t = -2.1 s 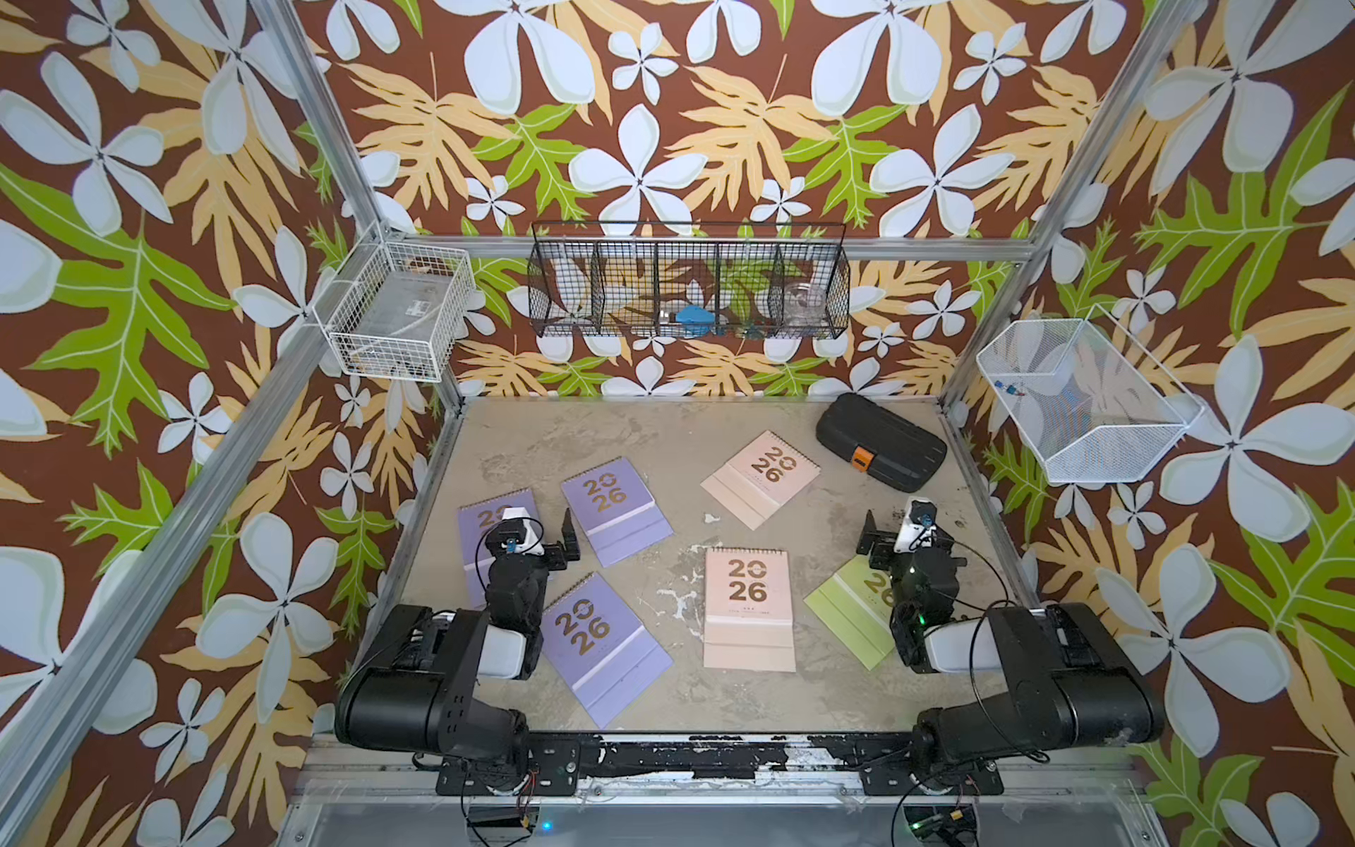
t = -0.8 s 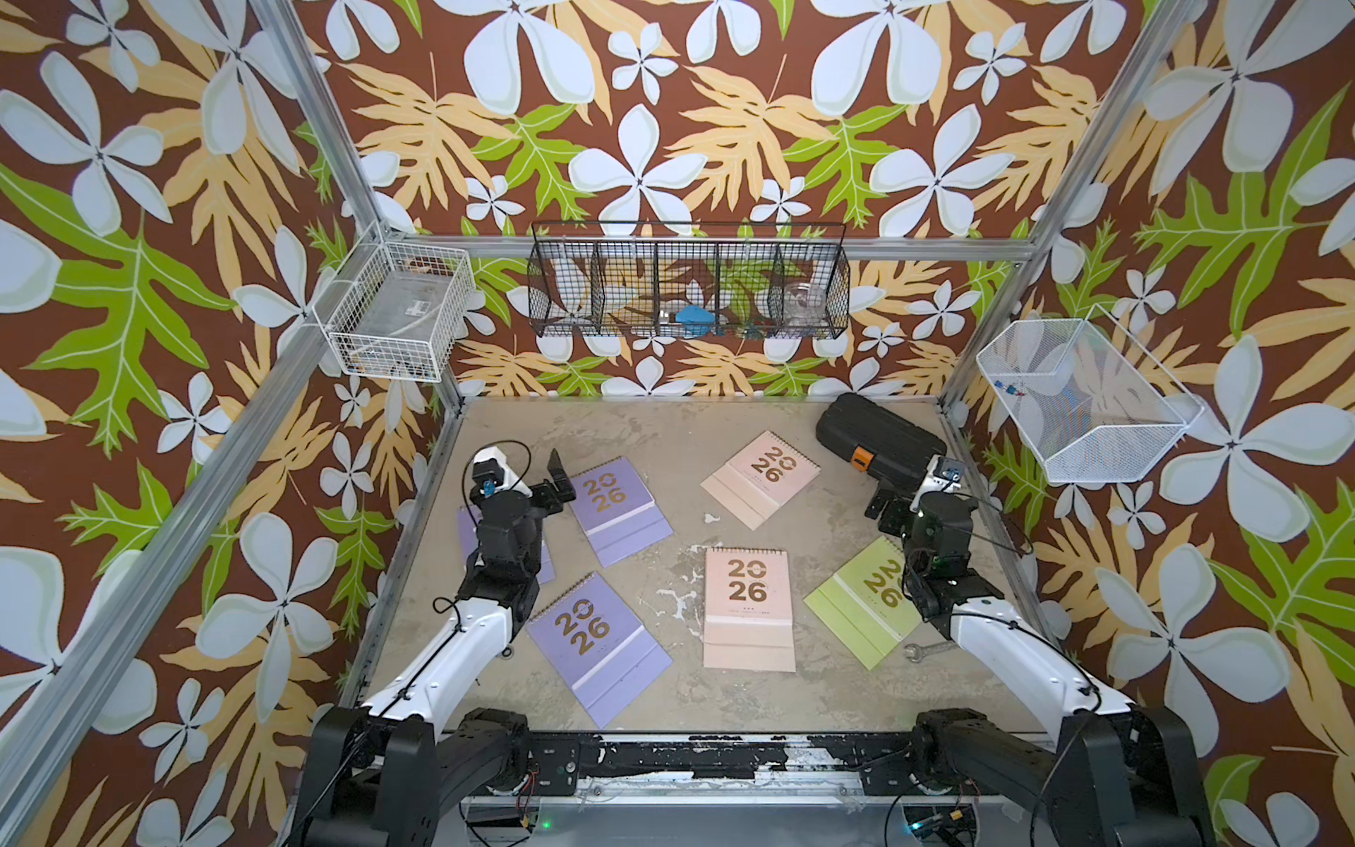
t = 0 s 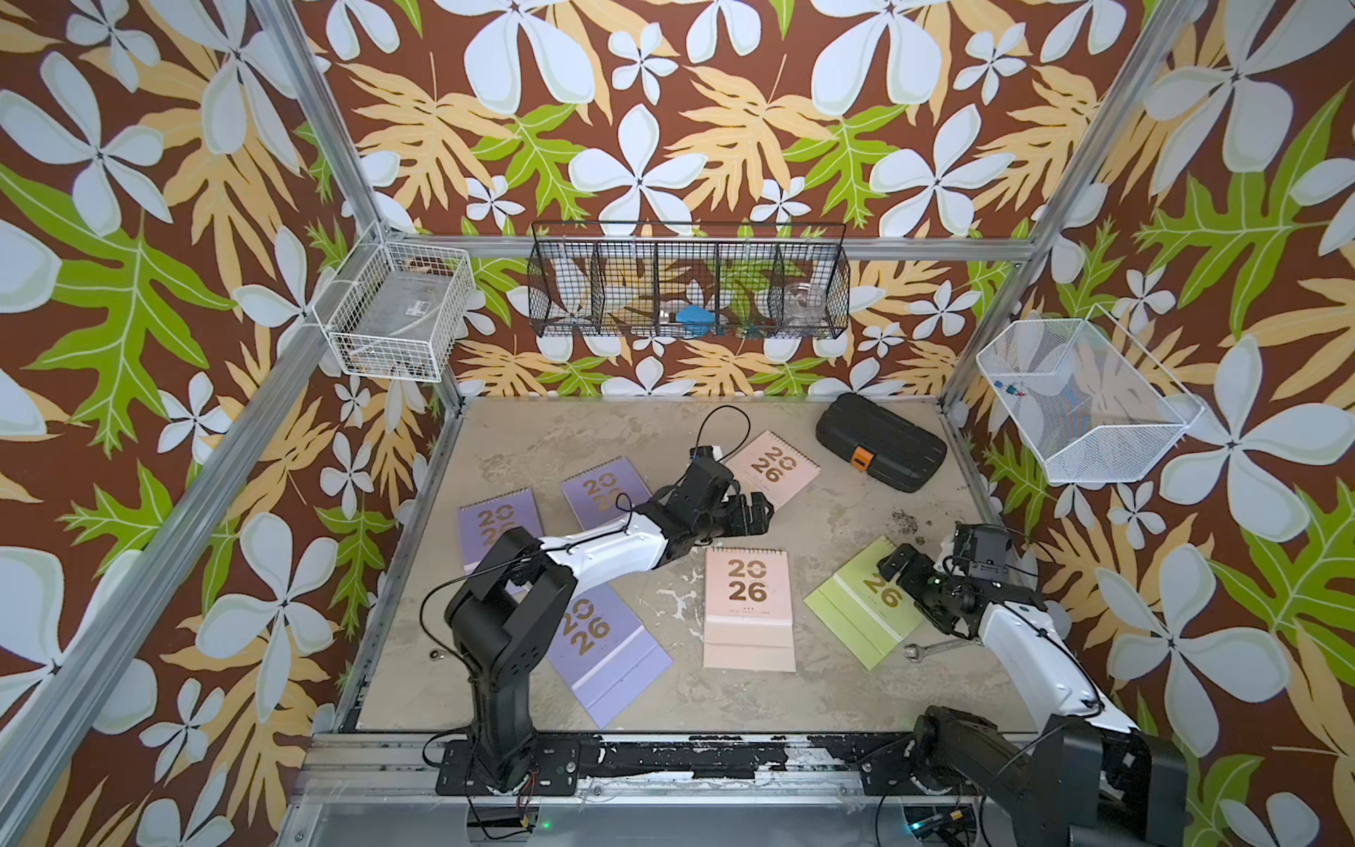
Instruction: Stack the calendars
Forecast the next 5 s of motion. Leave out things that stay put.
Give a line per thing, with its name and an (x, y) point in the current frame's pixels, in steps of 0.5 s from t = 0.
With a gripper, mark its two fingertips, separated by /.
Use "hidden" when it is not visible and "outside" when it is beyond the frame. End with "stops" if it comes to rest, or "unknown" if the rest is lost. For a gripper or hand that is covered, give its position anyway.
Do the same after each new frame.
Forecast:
green 2026 calendar: (864, 601) (864, 601) (864, 601) (865, 599) (859, 596) (858, 592) (863, 584) (866, 572) (857, 552) (835, 539) (796, 565)
robot's left gripper: (728, 515)/(772, 511) (781, 521)/(816, 518) (807, 540)/(831, 538) (819, 555)/(827, 554) (824, 560)/(829, 559) (828, 562)/(832, 562) (833, 560)/(837, 560) (826, 545)/(829, 544) (808, 510)/(811, 509) (736, 484)/(739, 482) (697, 524)/(699, 523)
robot's right gripper: (879, 563)/(918, 600) (888, 568)/(926, 607) (884, 585)/(921, 626) (884, 577)/(914, 618) (884, 581)/(914, 622) (877, 570)/(903, 609) (877, 554)/(890, 584) (884, 566)/(888, 575) (886, 555)/(889, 560) (849, 528)/(851, 532) (817, 558)/(819, 561)

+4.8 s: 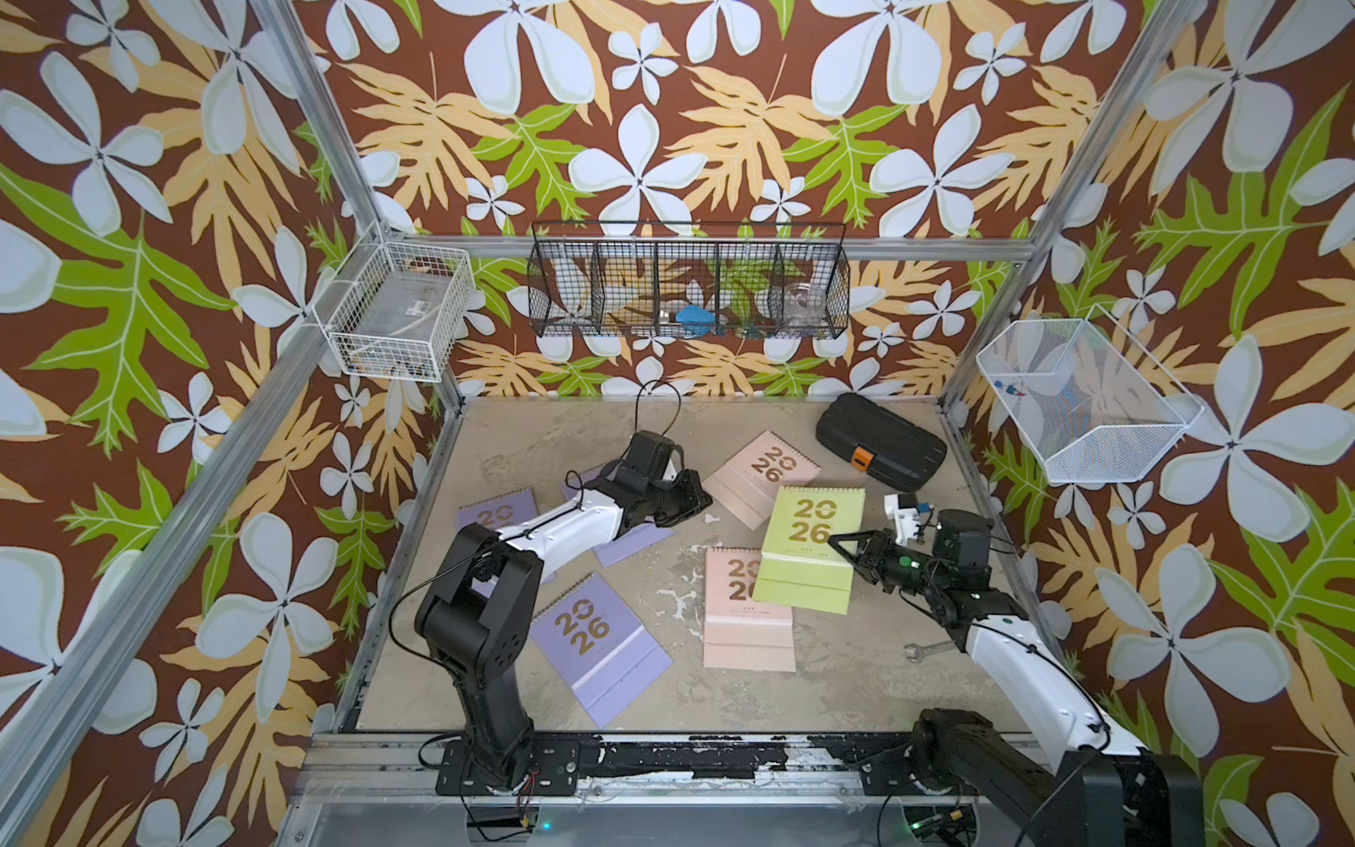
green 2026 calendar: (811, 548) (773, 591) (759, 597) (752, 600) stops
robot's left gripper: (710, 501)/(712, 500) (683, 554)/(685, 553) (686, 576)/(688, 575) (692, 582)/(694, 582) (697, 587)/(699, 586) stops
robot's right gripper: (830, 539)/(832, 543) (793, 582)/(795, 584) (775, 591)/(778, 593) (767, 590)/(769, 593) (765, 590)/(769, 594) (765, 585)/(776, 595) (766, 584)/(785, 598) (765, 584)/(787, 597) (771, 590)/(799, 604) stops

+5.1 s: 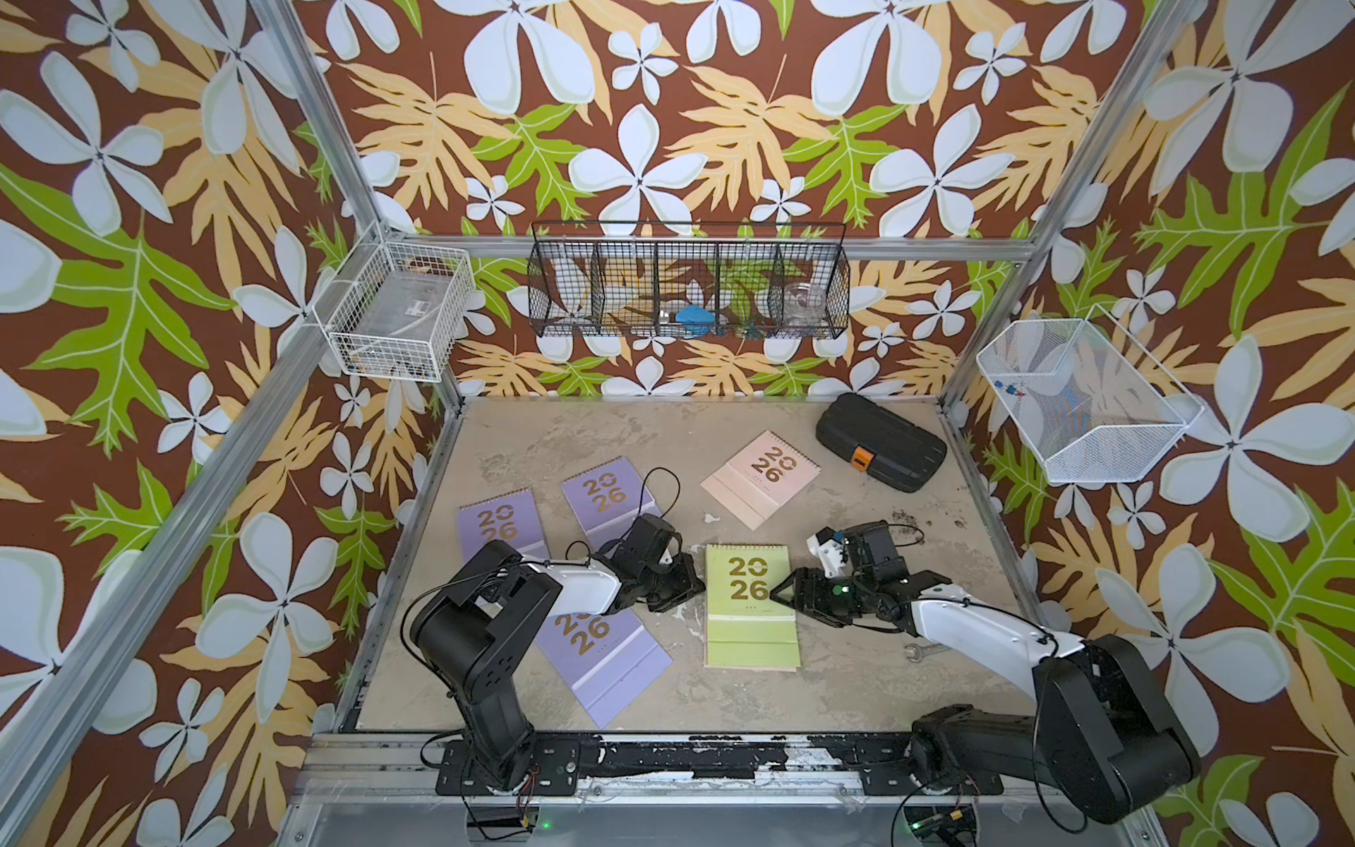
purple 2026 calendar: (599, 648) (599, 648) (599, 648) (599, 648) (599, 648) (599, 648) (601, 647) (610, 641) (612, 638) (611, 633) (619, 619)
robot's left gripper: (703, 589)/(705, 588) (676, 573)/(677, 572) (599, 604)/(600, 603) (563, 630)/(564, 629) (553, 632)/(554, 631) (531, 654)/(558, 620) (543, 669)/(570, 628) (560, 651)/(583, 610) stops
robot's right gripper: (771, 595)/(795, 607) (759, 563)/(788, 567) (678, 587)/(708, 580) (645, 602)/(674, 593) (632, 607)/(663, 599) (622, 609)/(652, 602) (630, 606)/(659, 603) (622, 619)/(650, 617) (625, 615)/(649, 618) (621, 600)/(634, 606) (626, 598)/(631, 600)

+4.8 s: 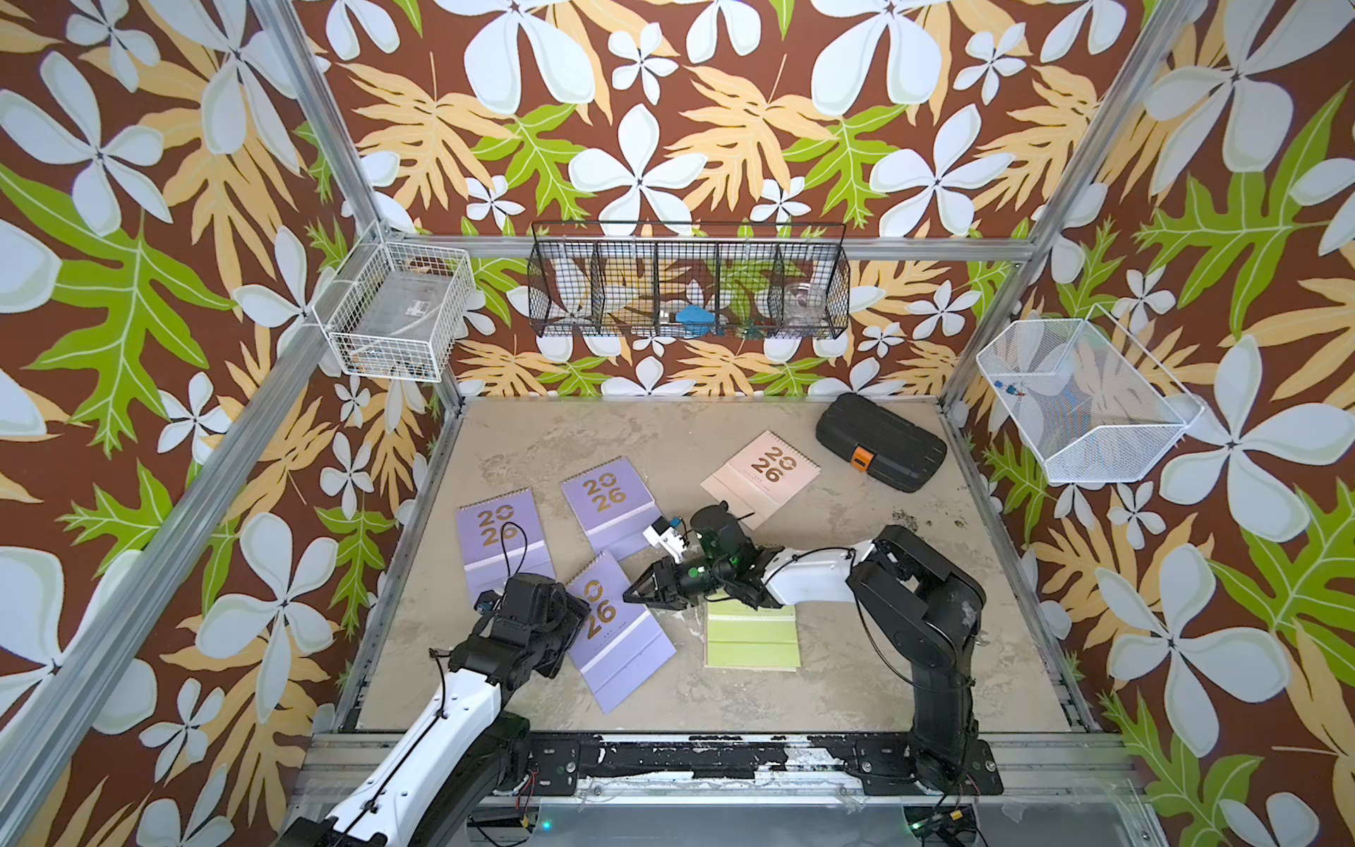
purple 2026 calendar: (610, 629) (633, 605) (667, 576) (739, 559) (751, 582) (755, 592) (754, 593) stops
robot's left gripper: (566, 649)/(587, 609) (567, 637)/(589, 597) (580, 586)/(601, 548) (635, 564)/(652, 531) (660, 583)/(676, 552) (675, 590)/(689, 561) (690, 588)/(703, 559) stops
robot's right gripper: (624, 598)/(633, 602) (632, 588)/(635, 589) (693, 554)/(696, 555) (767, 545)/(769, 548) (788, 573)/(789, 576) (785, 579)/(787, 582) (785, 579)/(786, 582) (783, 581)/(786, 586) (785, 587)/(789, 592) stops

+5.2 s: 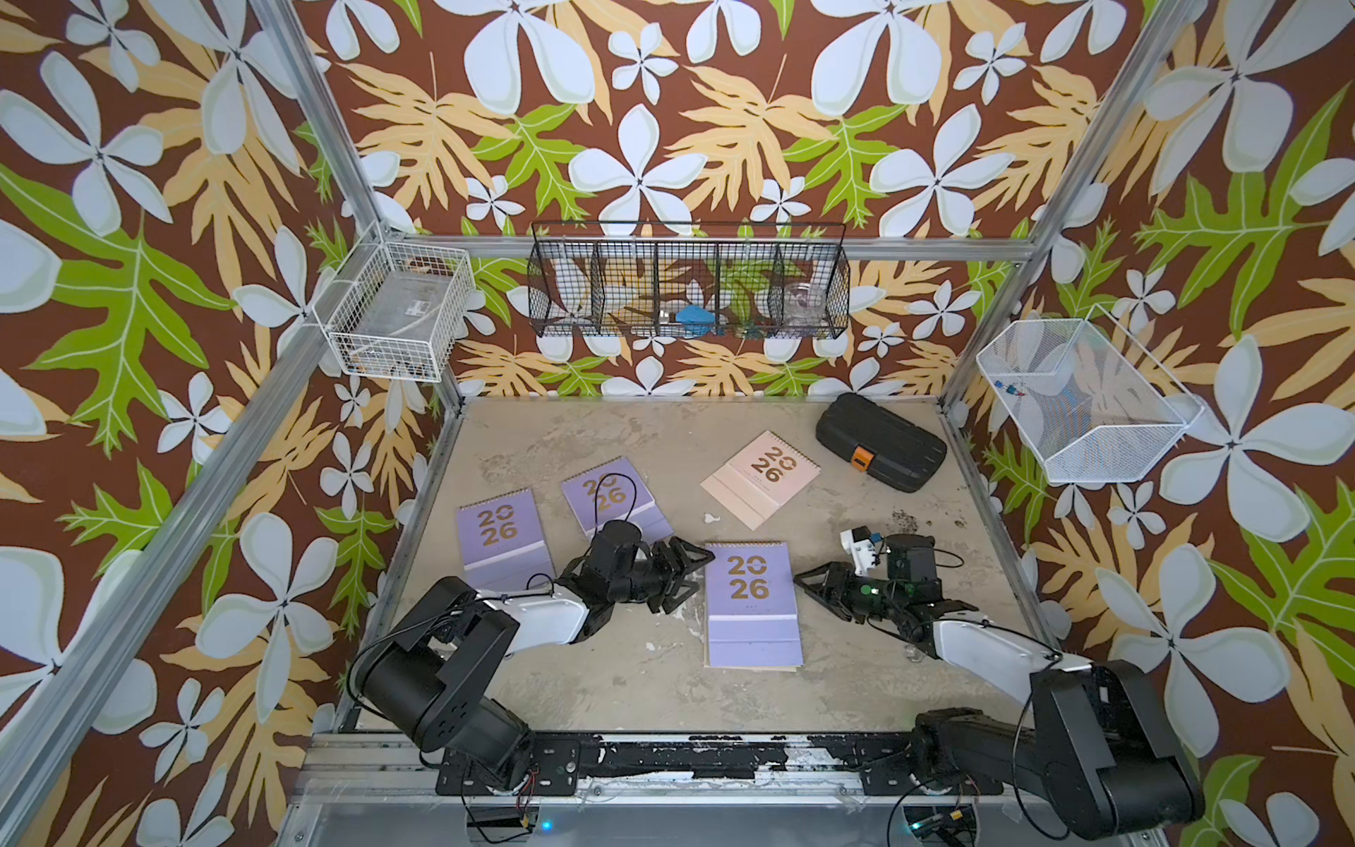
robot's left gripper: (698, 585)/(713, 556) (685, 512)/(703, 486) (687, 471)/(701, 452) (699, 458)/(709, 442) (717, 459)/(727, 441) (723, 470)/(734, 452) stops
robot's right gripper: (795, 579)/(805, 589) (804, 559)/(819, 573) (802, 511)/(819, 531) (797, 483)/(815, 507) (785, 472)/(807, 504) (778, 463)/(797, 494) (777, 455)/(790, 485) (773, 450)/(775, 480) (776, 460)/(783, 485) (778, 470)/(780, 477) (780, 471)/(781, 475)

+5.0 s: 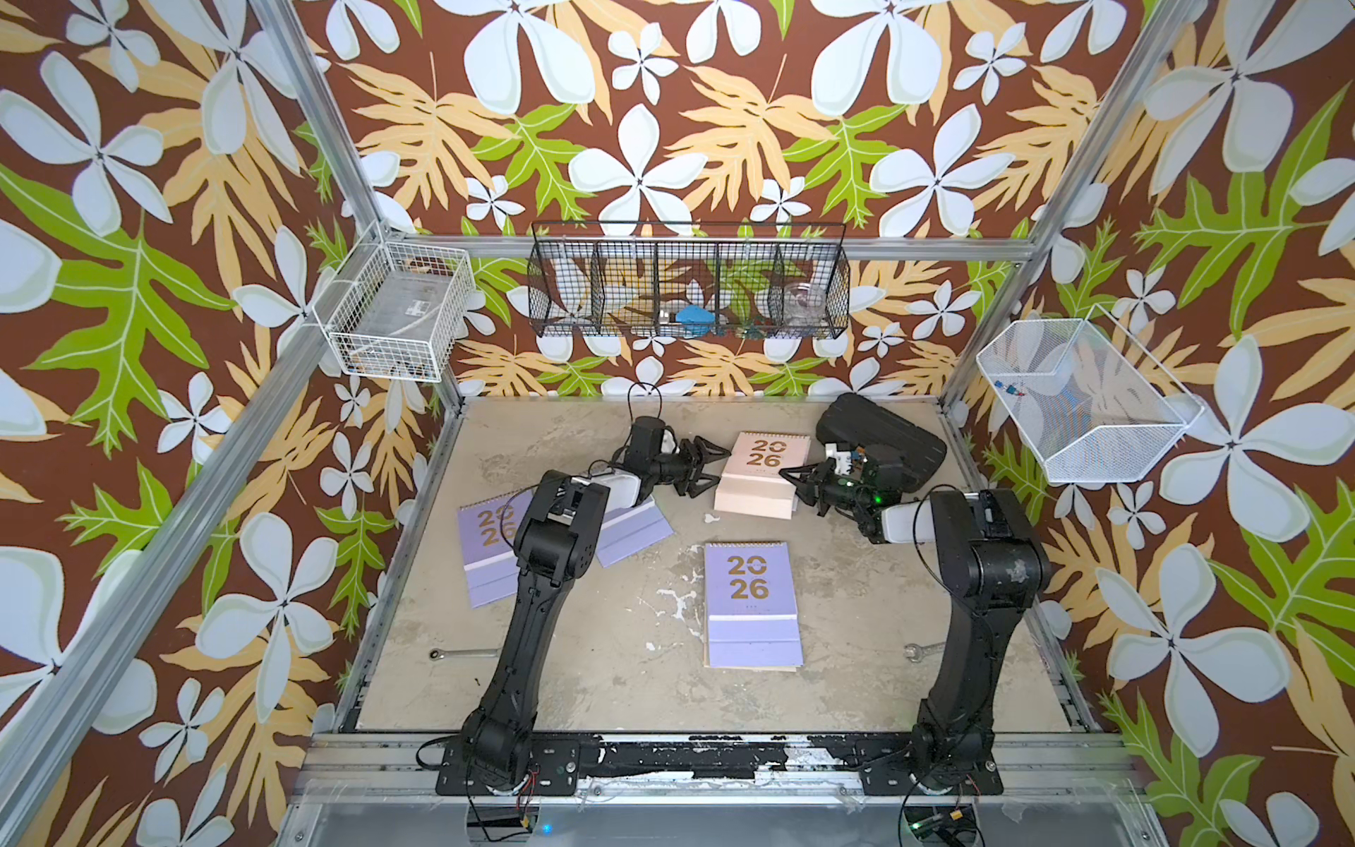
pink 2026 calendar: (760, 474) (758, 470) (758, 470) (760, 468) (758, 466) (758, 467) (760, 473) (771, 501) (776, 553) (767, 592) (760, 599)
robot's left gripper: (721, 478)/(731, 453) (729, 476)/(736, 453) (735, 463)/(736, 458) (736, 457)/(737, 453) (735, 456)/(735, 451) (734, 457)/(735, 452) (732, 463)/(734, 446) (708, 467)/(711, 448) (670, 496)/(681, 477) (641, 550)/(656, 531) (639, 561)/(656, 542)
robot's right gripper: (780, 471)/(781, 475) (778, 469)/(778, 473) (778, 464)/(779, 475) (799, 473)/(801, 493) (802, 466)/(805, 488) (793, 458)/(794, 468) (794, 463)/(794, 467) (807, 491)/(807, 494) (813, 535)/(814, 538) (803, 578)/(804, 580) (792, 577)/(793, 580)

